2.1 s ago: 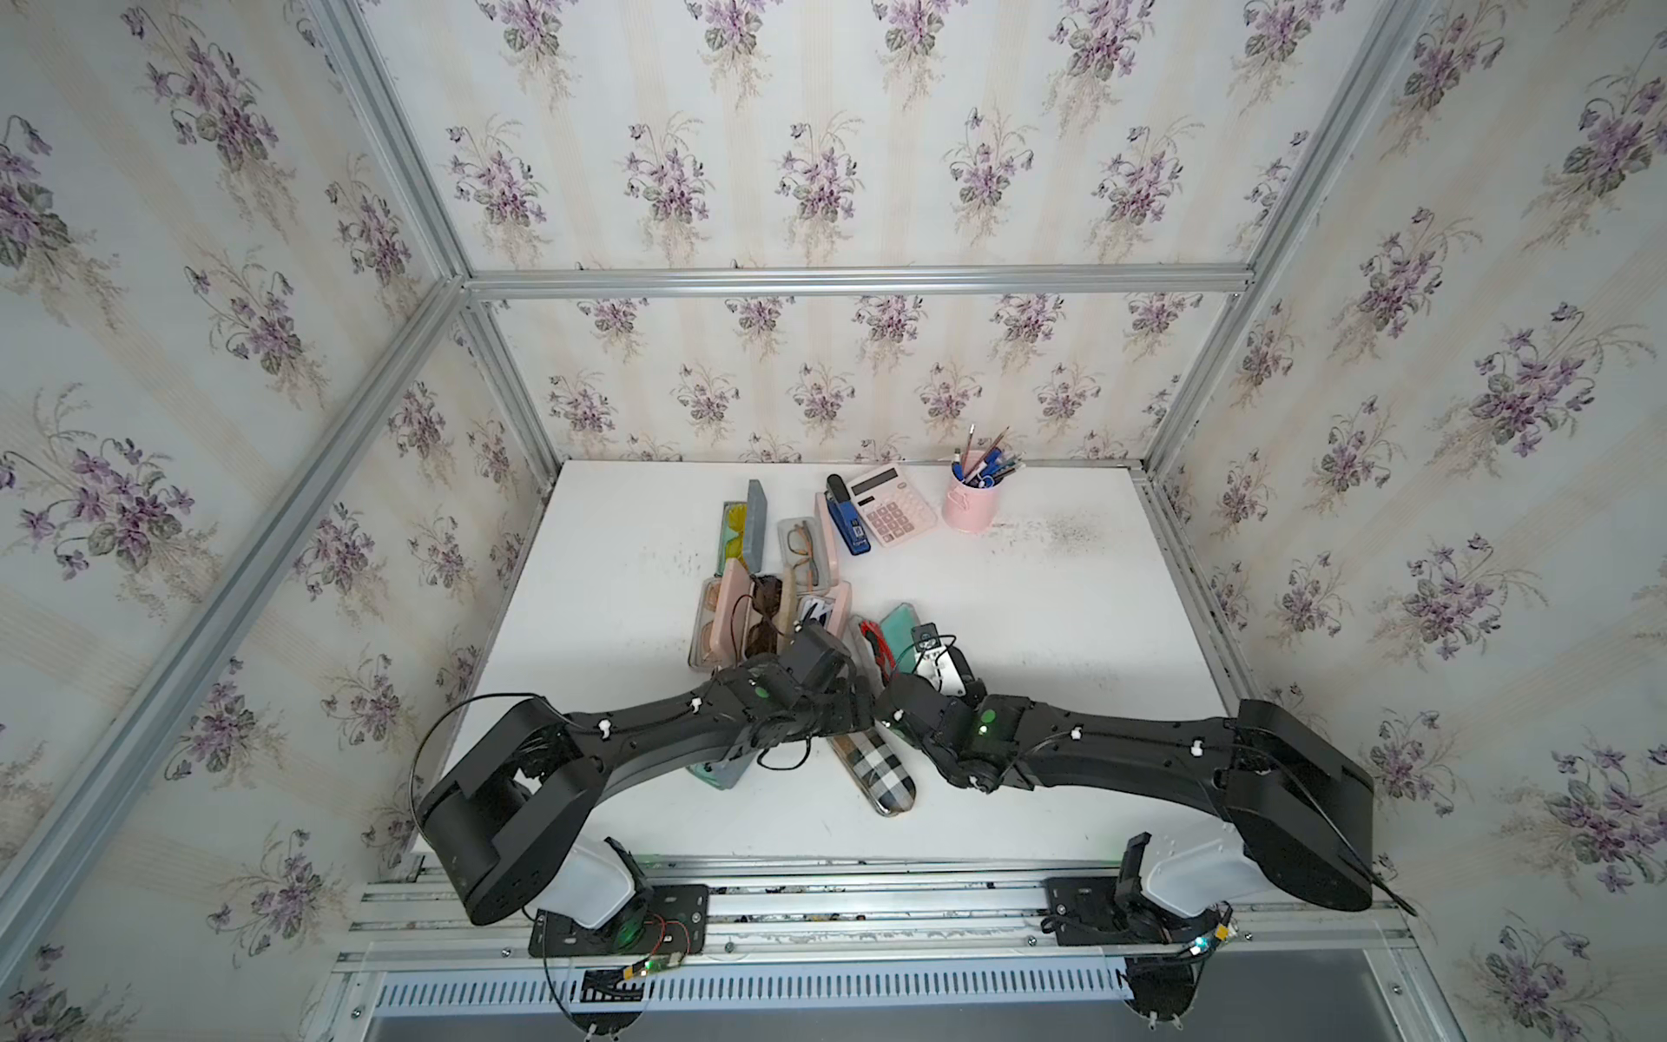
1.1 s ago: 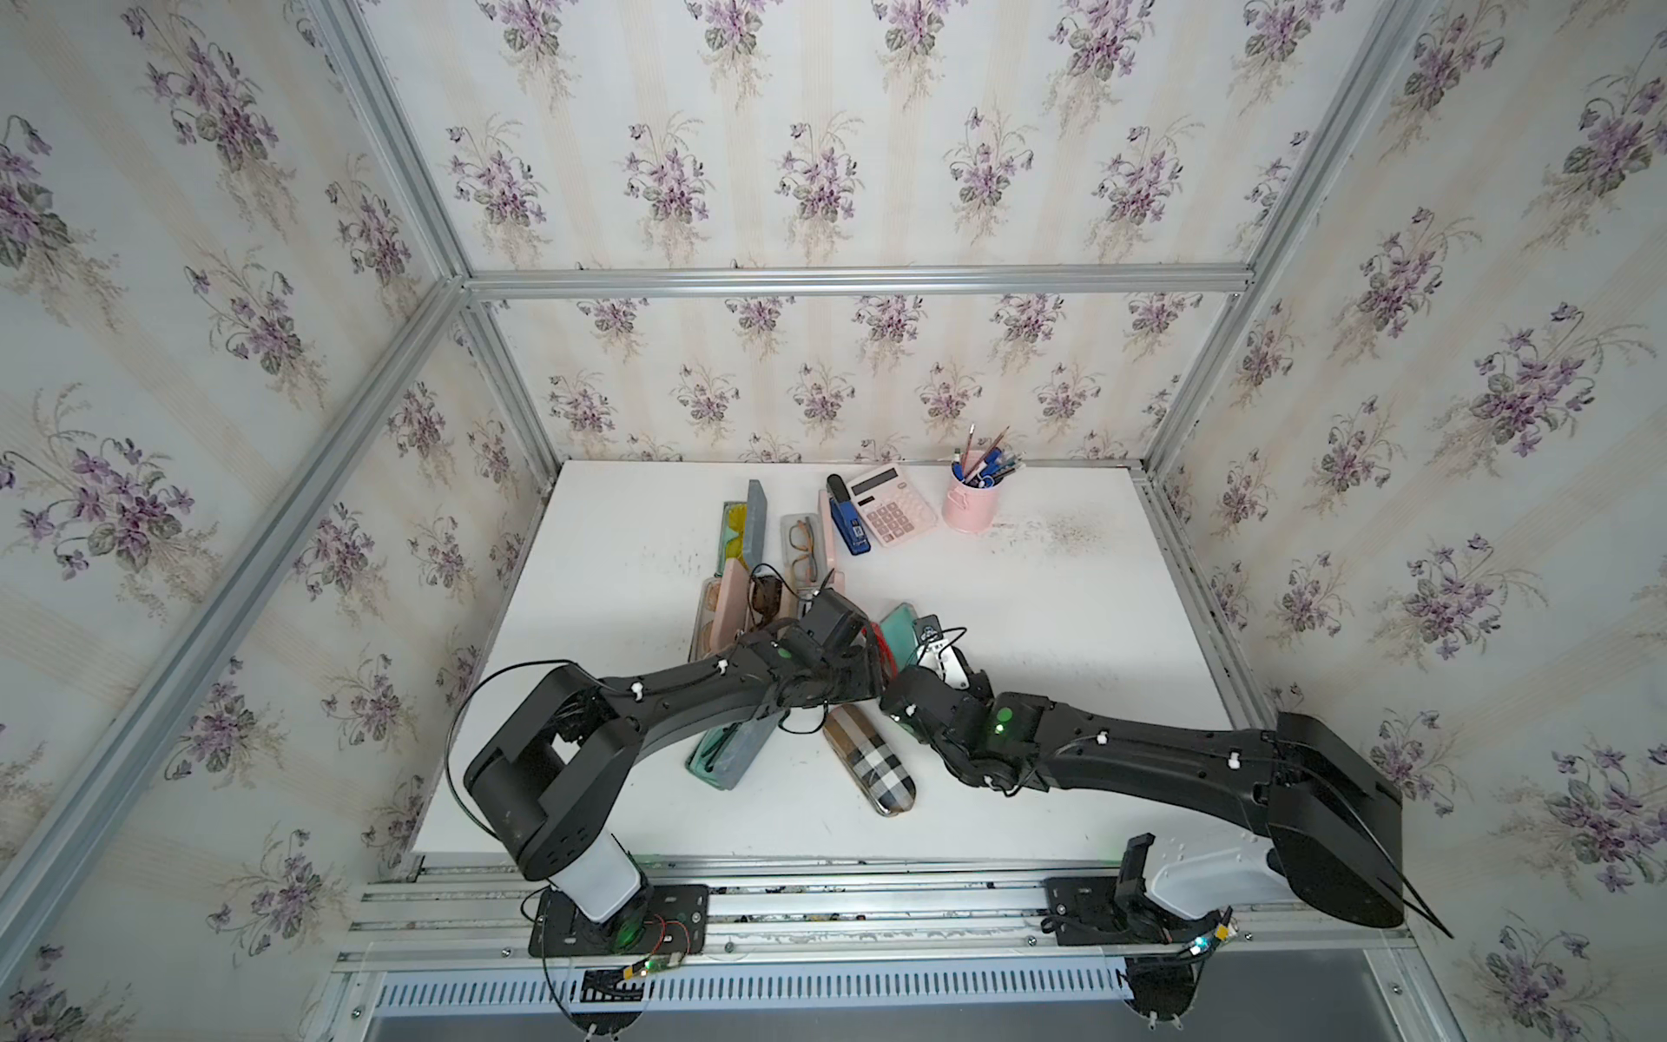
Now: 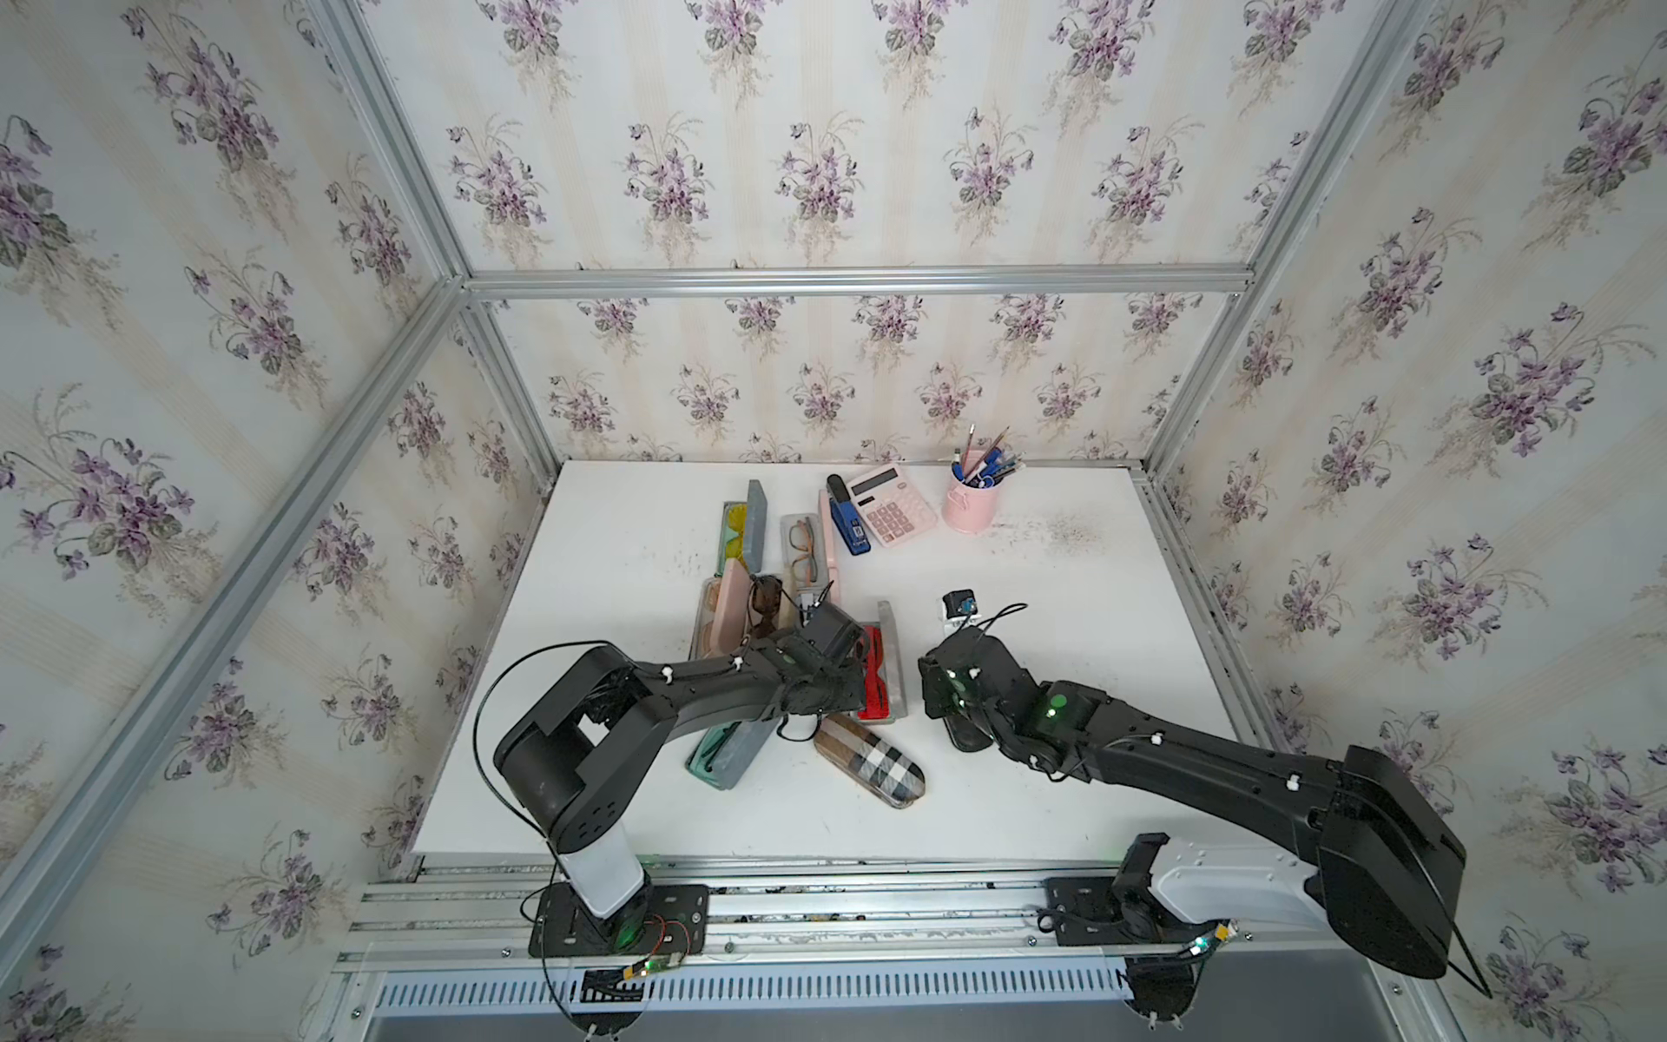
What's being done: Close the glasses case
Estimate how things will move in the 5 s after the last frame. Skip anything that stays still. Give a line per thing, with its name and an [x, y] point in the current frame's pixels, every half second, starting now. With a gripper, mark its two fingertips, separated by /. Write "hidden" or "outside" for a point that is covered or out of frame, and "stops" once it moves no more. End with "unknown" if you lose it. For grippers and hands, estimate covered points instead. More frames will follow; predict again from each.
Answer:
grey glasses case with red glasses: [880, 664] [878, 664] [878, 664] [875, 664] [875, 664] [873, 662] [873, 662] [873, 662] [868, 664] [850, 669] [835, 674]
robot's right gripper: [919, 663]/[941, 659] [893, 668]/[904, 666] [889, 672]/[897, 671] [889, 670]/[894, 669] [887, 670]/[891, 669] [881, 670]/[885, 670] [877, 671]/[880, 671] [872, 673]/[875, 672] [868, 676]/[872, 676] [874, 692]/[878, 691] [872, 690]/[877, 689]

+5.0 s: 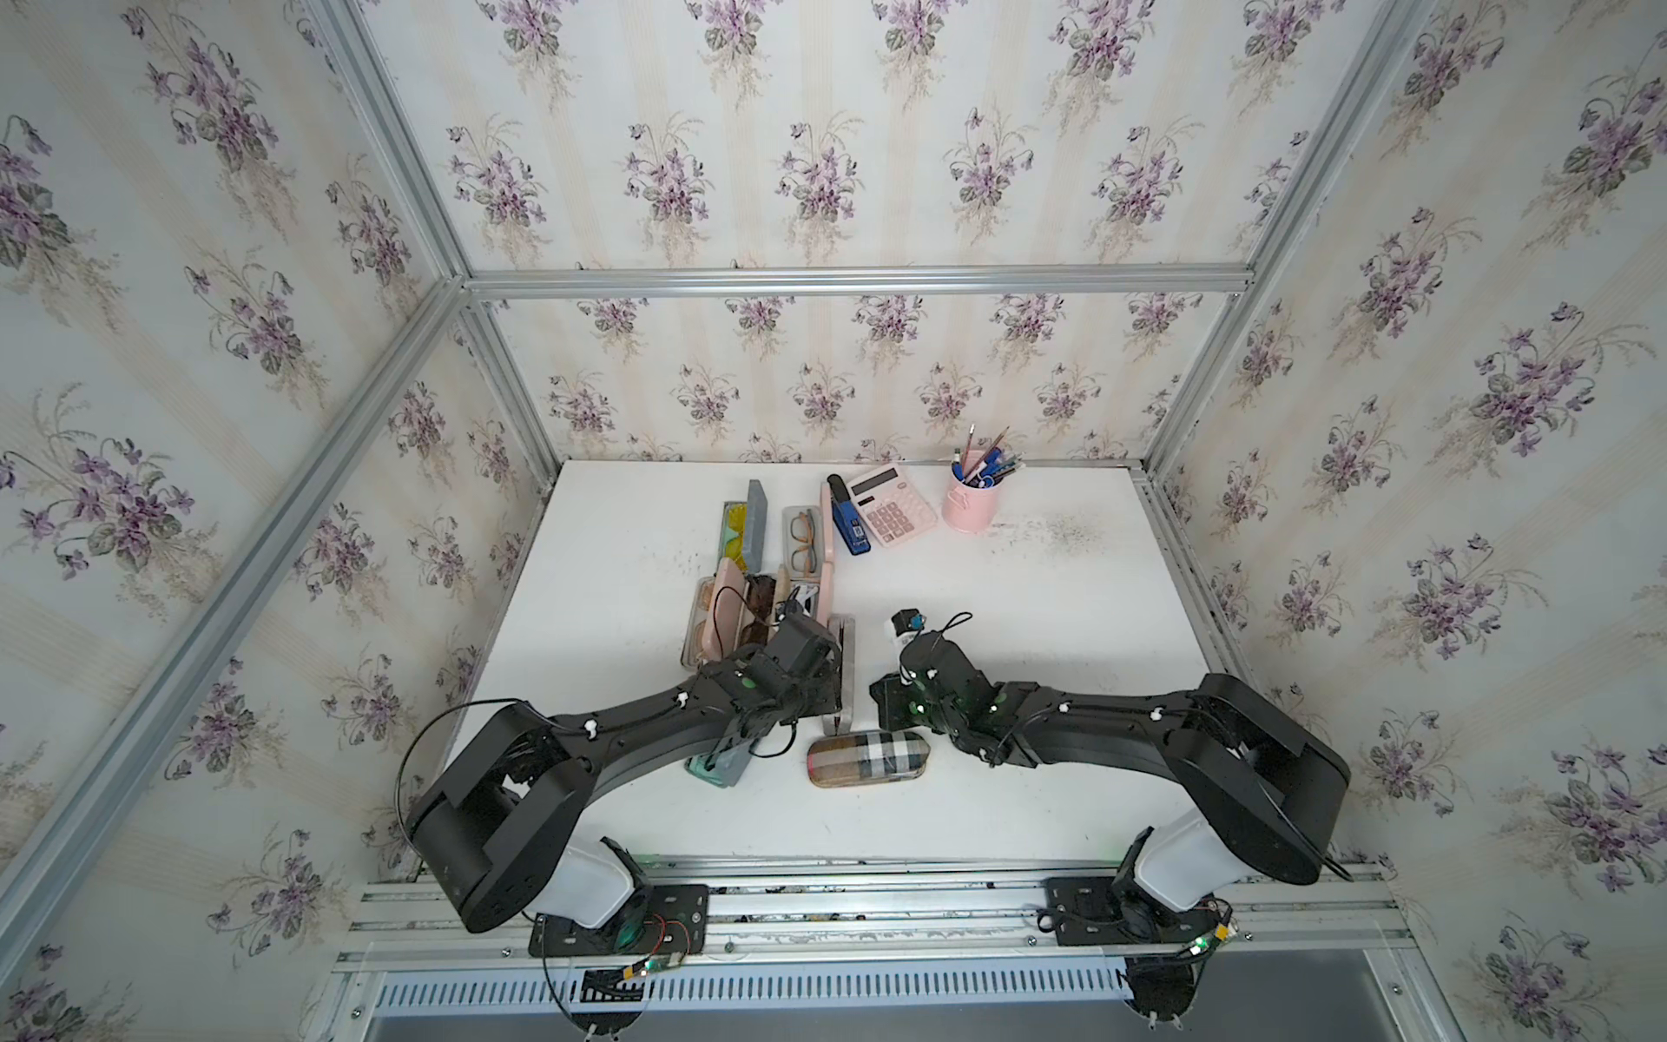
grey glasses case with red glasses: [833, 675] [832, 683] [831, 690] [831, 695] [833, 698] [845, 696] [874, 676] [888, 667] stops
robot's left gripper: [806, 687]/[838, 683] [795, 693]/[836, 686] [790, 695]/[842, 685] [803, 694]/[857, 681] [809, 700]/[861, 690] [831, 700]/[860, 695] [866, 677]/[884, 672] [876, 671]/[913, 659] [856, 646]/[912, 637] [820, 714]/[885, 728] [680, 720]/[748, 705]
robot's right gripper: [871, 690]/[876, 689] [863, 689]/[868, 688] [858, 687]/[864, 685] [861, 687]/[871, 684] [868, 680]/[880, 678] [885, 672]/[898, 670] [912, 658]/[924, 657] [905, 697]/[920, 694] [921, 700]/[943, 697] [932, 724]/[963, 722] [857, 760]/[888, 748]

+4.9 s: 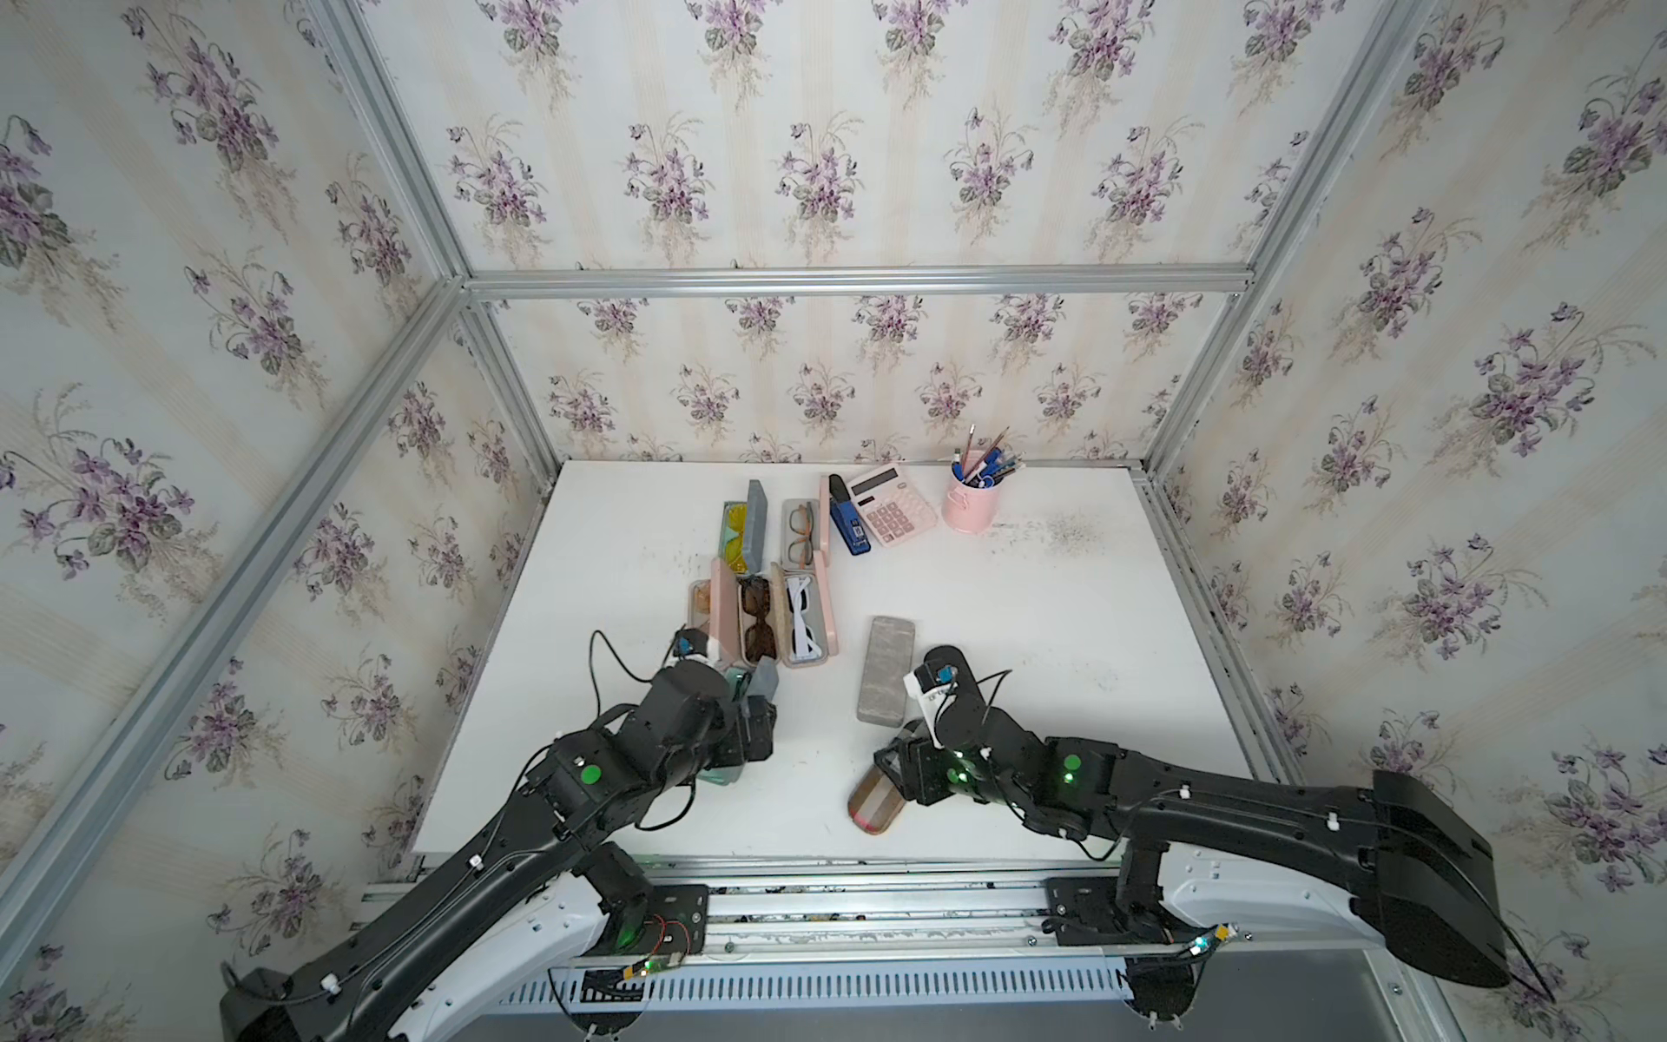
blue-grey glasses case with teal lining: [732, 722] [732, 722] [732, 722] [738, 726] [747, 738] [756, 748] stops
robot's left gripper: [706, 719]/[774, 712] [648, 738]/[690, 711] [670, 719]/[694, 704] [692, 713]/[714, 703] [706, 729]/[728, 719] [702, 765]/[726, 755] [711, 771]/[738, 760] [713, 772]/[741, 760] [724, 762]/[744, 754] stops
robot's right gripper: [876, 757]/[907, 746] [790, 755]/[821, 742] [774, 751]/[804, 737] [788, 732]/[817, 722] [783, 741]/[811, 732] [766, 748]/[796, 743] [767, 749]/[795, 744] [770, 747]/[796, 742] [771, 746]/[793, 742] [758, 747]/[779, 742] [750, 751]/[771, 745]

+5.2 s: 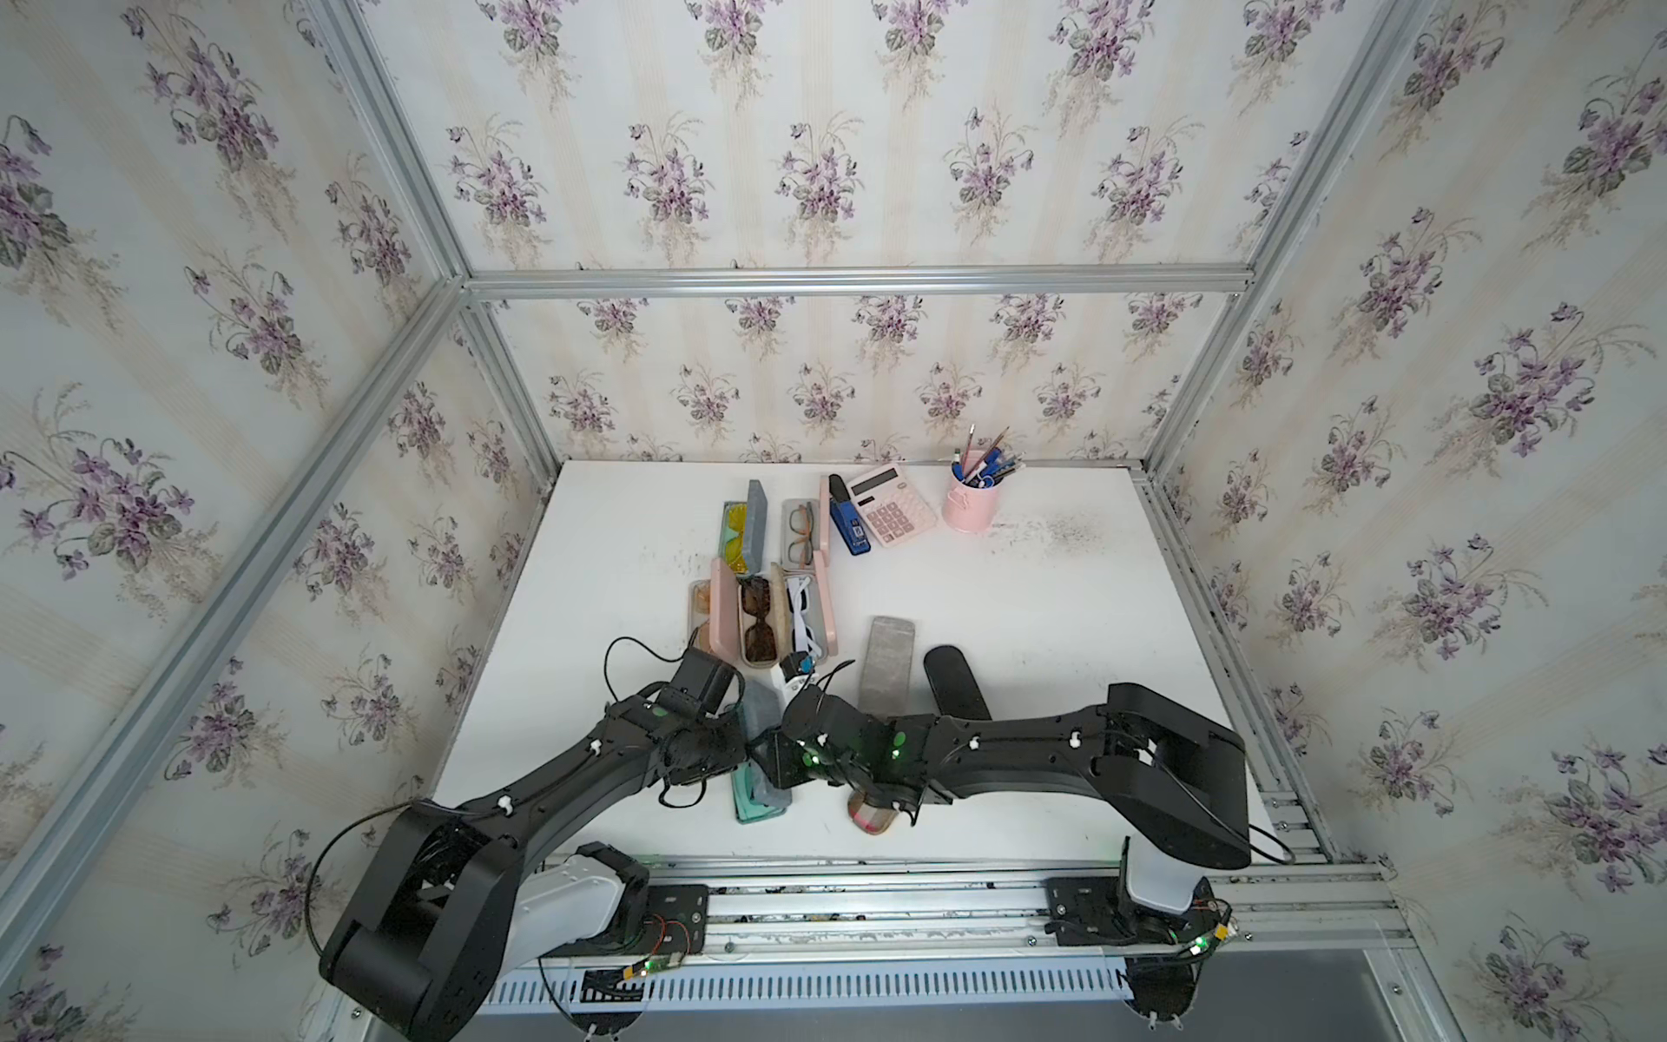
blue-grey glasses case with teal lining: [758, 750] [758, 752] [753, 753] [747, 753] [747, 753] [741, 759] [740, 761] [755, 761] [793, 761] [831, 761] [831, 761]
robot's left gripper: [731, 758]/[737, 756] [730, 758]/[734, 757] [727, 759]/[731, 758] [718, 755]/[731, 751] [691, 768]/[728, 753] [692, 751]/[741, 728] [685, 758]/[733, 729] [699, 771]/[749, 746] [749, 759]/[801, 746] [811, 763]/[863, 754] [792, 734]/[846, 723]
robot's right gripper: [750, 751]/[770, 746] [744, 753]/[764, 747] [739, 756]/[759, 751] [736, 757]/[757, 751] [734, 758]/[755, 752] [729, 759]/[751, 752] [745, 757]/[772, 748] [836, 757]/[867, 748] [867, 758]/[899, 752] [888, 739]/[919, 736] [898, 752]/[928, 750]

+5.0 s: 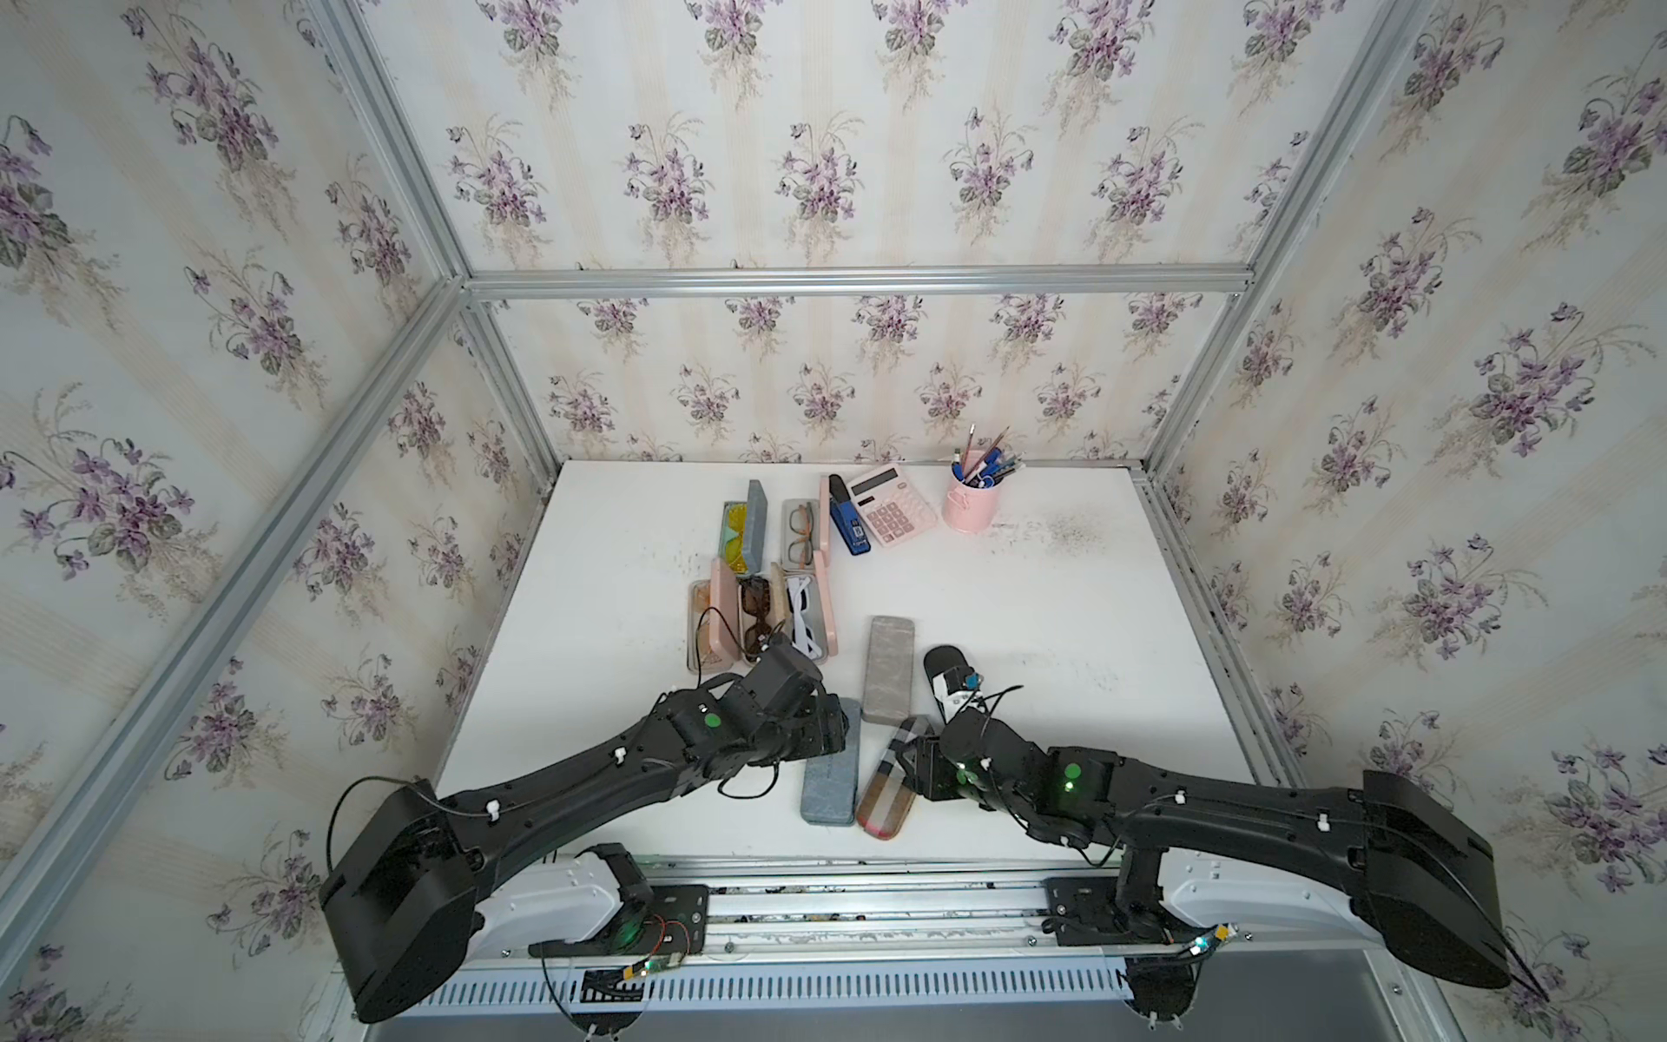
robot's left gripper: [792, 734]/[846, 723] [821, 716]/[875, 714] [854, 725]/[897, 728] [862, 722]/[902, 726] [855, 714]/[903, 717] [788, 696]/[852, 690] [723, 663]/[780, 641] [748, 616]/[800, 595] [664, 633]/[711, 600] [647, 654]/[679, 627] [664, 643]/[689, 621]
robot's right gripper: [898, 752]/[928, 750] [932, 780]/[948, 782] [932, 773]/[942, 774] [920, 770]/[927, 772] [910, 761]/[920, 763] [918, 732]/[932, 734] [876, 671]/[897, 671] [843, 624]/[863, 623] [776, 631]/[794, 627] [719, 620]/[738, 617] [720, 624]/[740, 621]

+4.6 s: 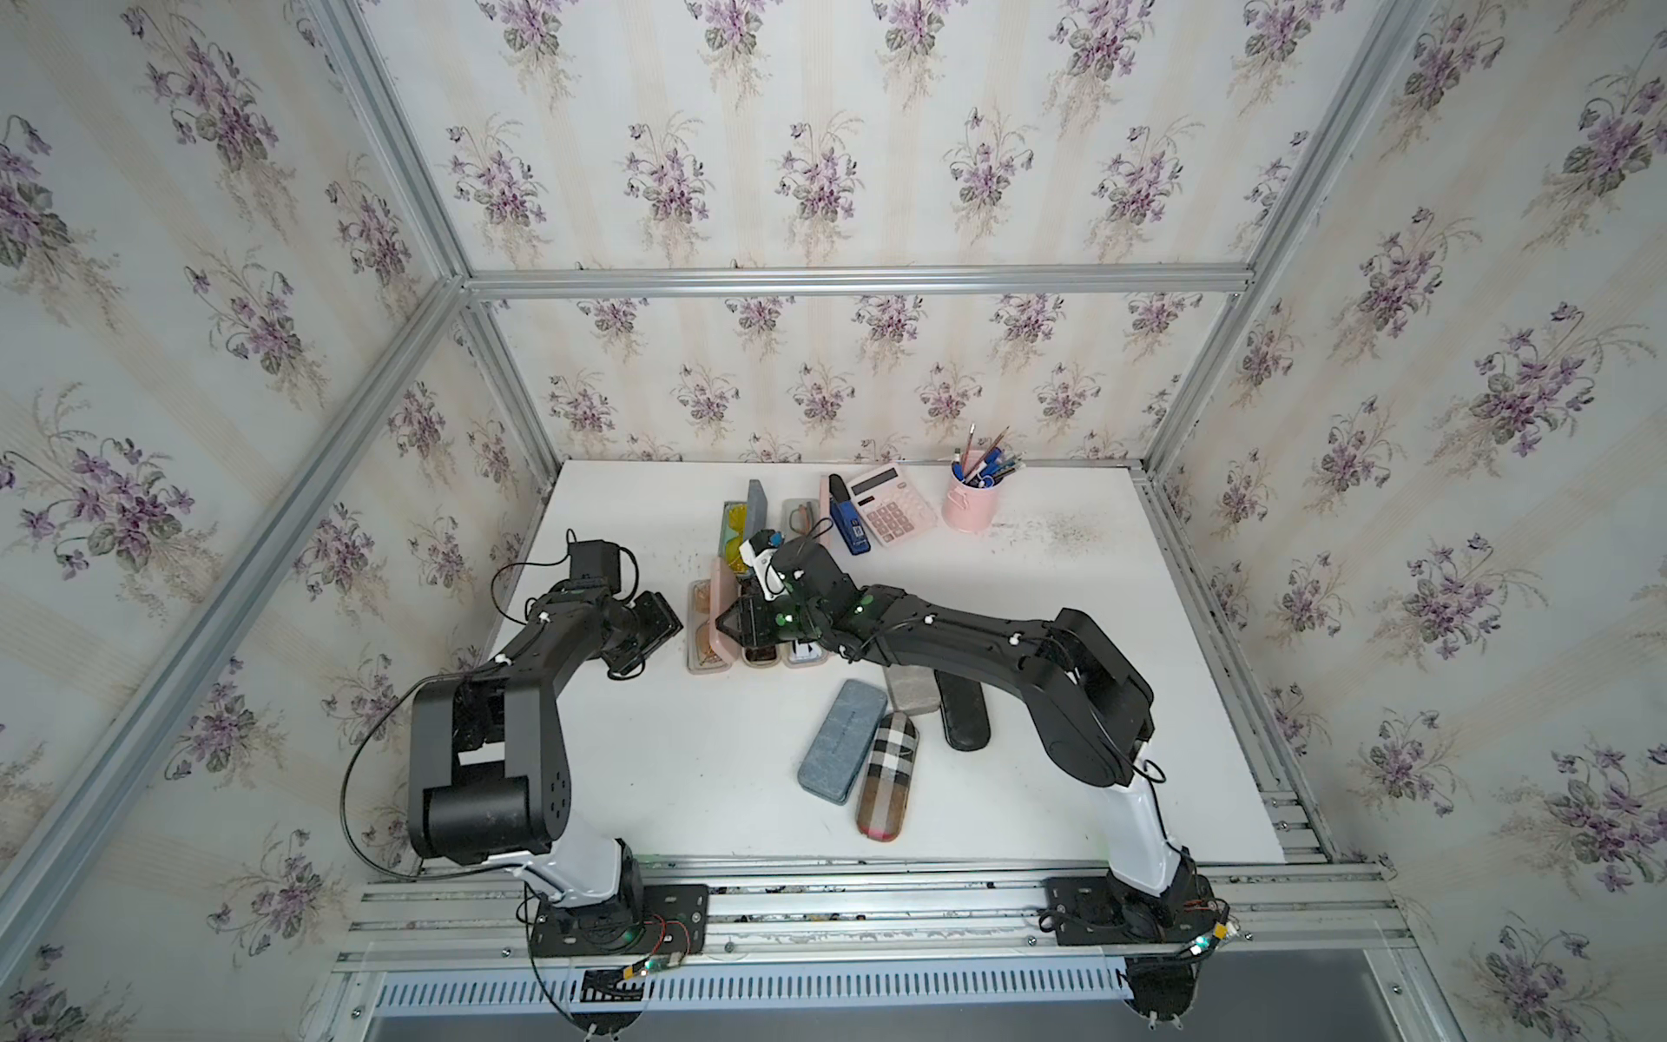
robot's left gripper: [648, 651]/[680, 625] [668, 640]/[691, 620] [681, 631]/[696, 617] [685, 629]/[693, 621] [687, 628]/[693, 623] [688, 627]/[692, 624] [688, 627]/[691, 624] [667, 643]/[692, 624] [662, 639]/[697, 607] [646, 613]/[684, 579] [673, 574]/[691, 560]
robot's right gripper: [718, 622]/[738, 619] [720, 624]/[739, 621] [721, 626]/[737, 624] [712, 629]/[728, 627] [708, 631]/[723, 630] [697, 633]/[711, 631] [697, 639]/[710, 637] [697, 642]/[710, 640] [698, 658]/[711, 655] [722, 635]/[740, 632] [754, 623]/[776, 619]

